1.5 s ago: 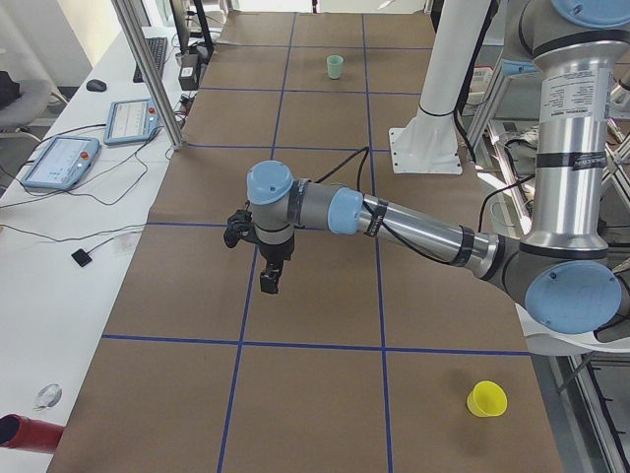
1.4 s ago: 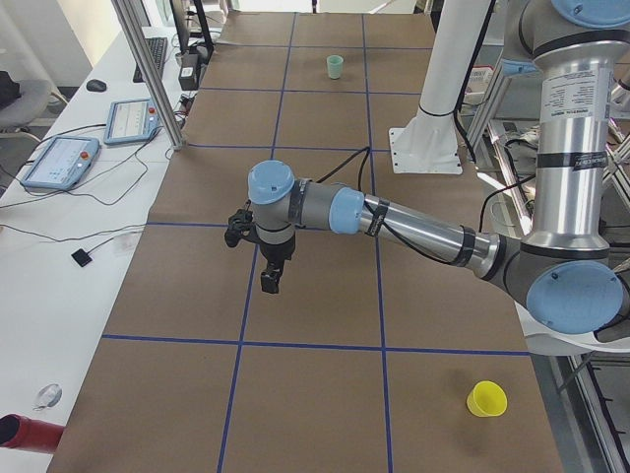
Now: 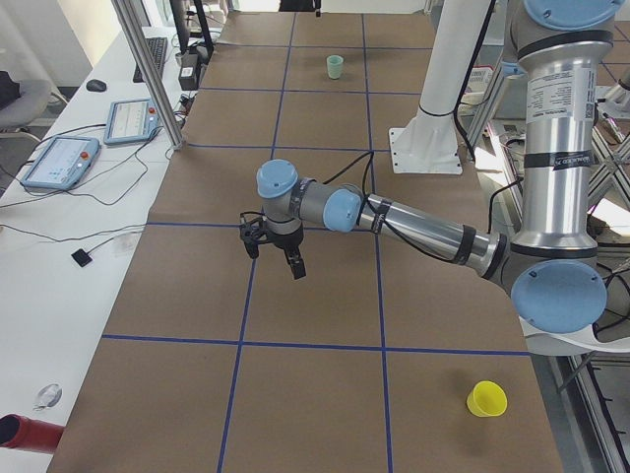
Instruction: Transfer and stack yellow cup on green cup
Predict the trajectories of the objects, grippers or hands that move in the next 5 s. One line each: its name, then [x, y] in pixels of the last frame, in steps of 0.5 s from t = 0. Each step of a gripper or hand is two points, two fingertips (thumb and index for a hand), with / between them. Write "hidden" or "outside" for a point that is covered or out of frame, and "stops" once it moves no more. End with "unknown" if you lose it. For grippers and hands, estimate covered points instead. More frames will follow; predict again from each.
hand on the right: outside outside outside [140, 13]/[139, 18] [117, 23]/[121, 29] [89, 58]/[94, 63] [58, 100]/[65, 104] [47, 88]/[53, 93] outside outside outside
robot's left gripper: [298, 277]/[288, 250] [313, 282]/[293, 266] [341, 305]/[313, 299] [385, 310]/[354, 317] [427, 314]/[399, 329] [453, 334]/[428, 353] [469, 358]/[444, 379] [477, 368]/[453, 391] [479, 374]/[455, 397] [483, 381]/[459, 404] [485, 385]/[462, 408]
robot's right gripper: [317, 20]/[316, 14] [317, 22]/[316, 17] [319, 26]/[317, 22] [322, 32]/[319, 28] [322, 35]/[319, 30] [322, 36]/[320, 32] stops

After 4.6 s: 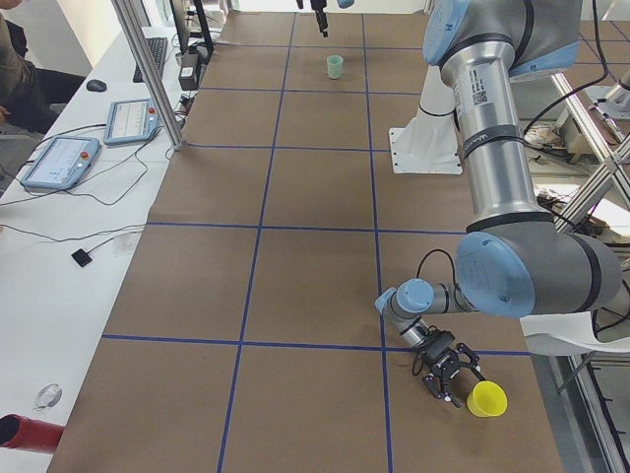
yellow cup: [486, 399] [486, 399] [486, 399] [488, 401] [493, 407] [499, 434] [503, 459] [485, 462] [459, 446] [420, 422] [380, 398]
hand on the left: outside outside outside [24, 64]/[28, 71] [29, 51]/[36, 55] [26, 56]/[28, 63] [21, 59]/[20, 68] [11, 45]/[14, 53] [21, 85]/[26, 91] [16, 93]/[21, 99] [11, 101]/[16, 106]
robot's left gripper: [483, 383]/[460, 406] [487, 386]/[464, 409] [492, 386]/[470, 410] [495, 391]/[473, 414] [502, 406]/[485, 425] [519, 434]/[500, 454] [514, 468]/outside outside [481, 450]/[454, 458] [460, 438]/[432, 443] [401, 406]/[374, 408]

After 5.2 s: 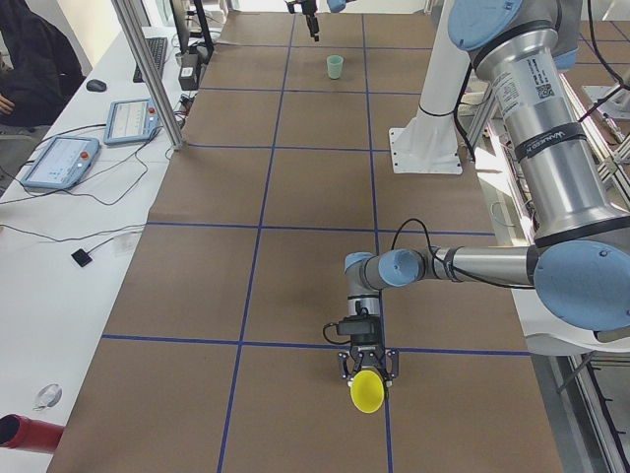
yellow cup: [367, 390] [305, 324] [275, 263] [266, 205] [257, 148] [283, 122] [302, 111] [315, 103] stops
hand on the left: [10, 103]/[14, 108] [39, 91]/[45, 96] outside outside outside outside outside outside outside outside [59, 59]/[65, 65]
robot's left gripper: [384, 399]/[357, 399] [316, 343]/[296, 336] [264, 263]/[252, 254] [237, 198]/[236, 186] [249, 159]/[256, 148] [282, 132]/[293, 124] [316, 114]/[329, 106] [319, 112]/[332, 104] [313, 105]/[327, 98] [309, 107]/[323, 102] [310, 108]/[324, 103]
robot's right gripper: [316, 45]/[312, 41] [310, 45]/[306, 42] [298, 48]/[295, 44] [286, 52]/[285, 47] [279, 61]/[279, 56] [277, 73]/[278, 68] [283, 82]/[284, 78] [288, 81]/[289, 78] [300, 86]/[301, 84] [306, 88]/[307, 86] [315, 95]/[315, 92]

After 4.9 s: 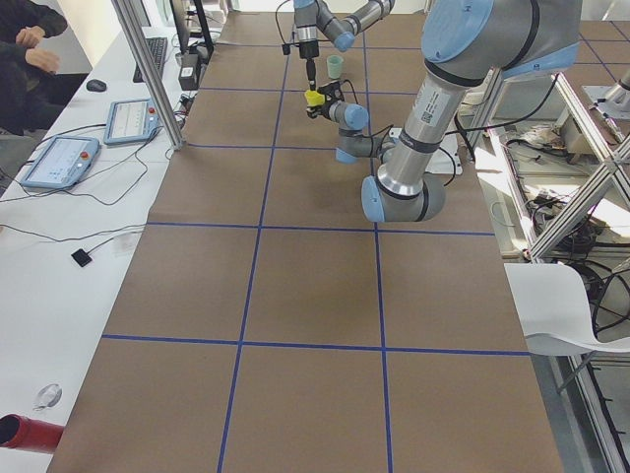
yellow cup: [314, 100] [316, 101] [319, 102] [321, 103] [323, 104] [324, 104] [324, 104] [323, 98] [318, 79] [313, 60] [323, 48]
hand on the left: [53, 56]/[59, 62] [77, 70]/[83, 76] [94, 79]/[101, 86] [97, 79]/[105, 86] stops
hand on the right: [24, 33]/[18, 40] [58, 52]/[58, 59] [87, 63]/[93, 69] [106, 58]/[114, 62] [124, 53]/[133, 55] [124, 53]/[133, 55] [124, 53]/[133, 55] [127, 52]/[136, 54] [138, 50]/[148, 50] [149, 47]/[159, 45] [150, 47]/[159, 45]
robot's left gripper: [310, 108]/[323, 103] [312, 110]/[325, 105] [315, 111]/[328, 105] [317, 111]/[331, 106] [318, 114]/[331, 109] [318, 115]/[331, 111] [319, 115]/[332, 110] [322, 113]/[340, 107] [320, 113]/[339, 106] [303, 117]/[319, 109] [284, 131]/[297, 119]
robot's right gripper: [313, 93]/[313, 90] [318, 97]/[317, 94] [318, 98]/[317, 95] [320, 100]/[319, 97] [321, 103]/[320, 100] [322, 105]/[321, 102] [323, 105]/[322, 104] [320, 102]/[320, 101] [310, 88]/[311, 88] [308, 60]/[308, 60] [326, 36]/[326, 36]

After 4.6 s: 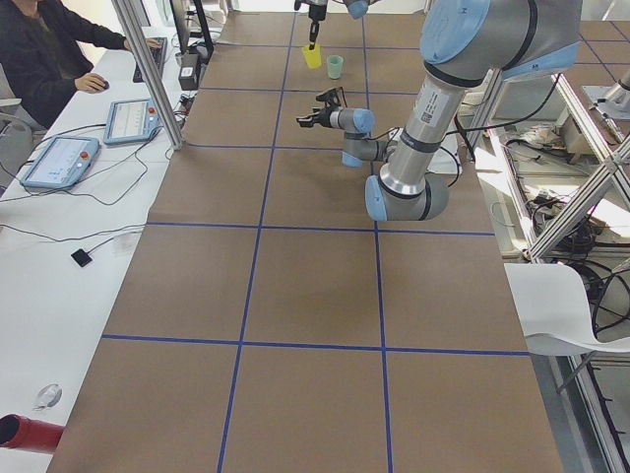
yellow cup: [312, 56] [326, 46] [335, 41] [334, 44] [334, 48] [334, 53] [334, 58] [335, 63] stops
hand on the right: [152, 46]/[161, 44] [149, 47]/[158, 46] [147, 48]/[156, 47] [146, 49]/[154, 47] [144, 49]/[153, 48] [144, 49]/[153, 48] [144, 49]/[153, 48] [144, 49]/[152, 47] [137, 55]/[145, 55] [131, 60]/[138, 62] [127, 60]/[134, 64]
robot's left gripper: [298, 120]/[313, 112] [283, 133]/[296, 120] [282, 135]/[295, 122] [282, 137]/[295, 124] [282, 137]/[295, 124] [282, 137]/[295, 124] [282, 137]/[295, 124] [282, 136]/[295, 123] [274, 138]/[286, 124] [228, 160]/[238, 147] [189, 192]/[200, 176]
robot's right gripper: [311, 53]/[311, 53] [329, 35]/[329, 35] [332, 38]/[332, 38] [332, 43]/[332, 43] [332, 44]/[332, 44] [330, 46]/[330, 45] [330, 46]/[330, 46] [330, 48]/[330, 44] [328, 47]/[329, 39] [313, 41]/[316, 33] [298, 33]/[301, 26]

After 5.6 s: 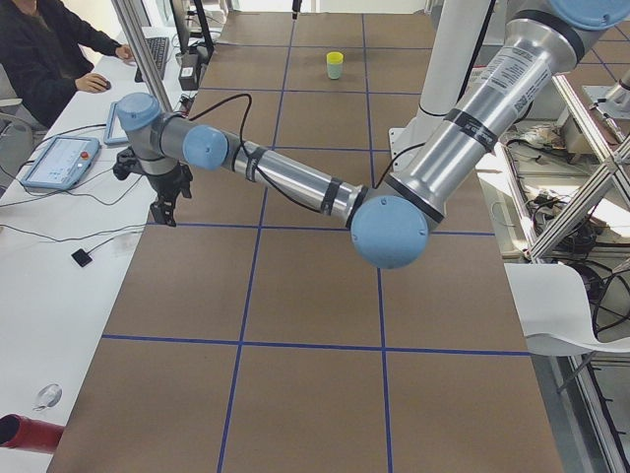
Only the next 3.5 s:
hand on the right: [124, 56]/[132, 58] [124, 56]/[132, 58] [124, 56]/[132, 58] [134, 53]/[143, 54] [154, 47]/[163, 45] [154, 47]/[163, 45] [151, 47]/[161, 44] [147, 46]/[157, 42]
robot's left gripper: [175, 226]/[190, 200] [217, 308]/[230, 275] [251, 318]/[258, 283] [260, 322]/[264, 286] stops

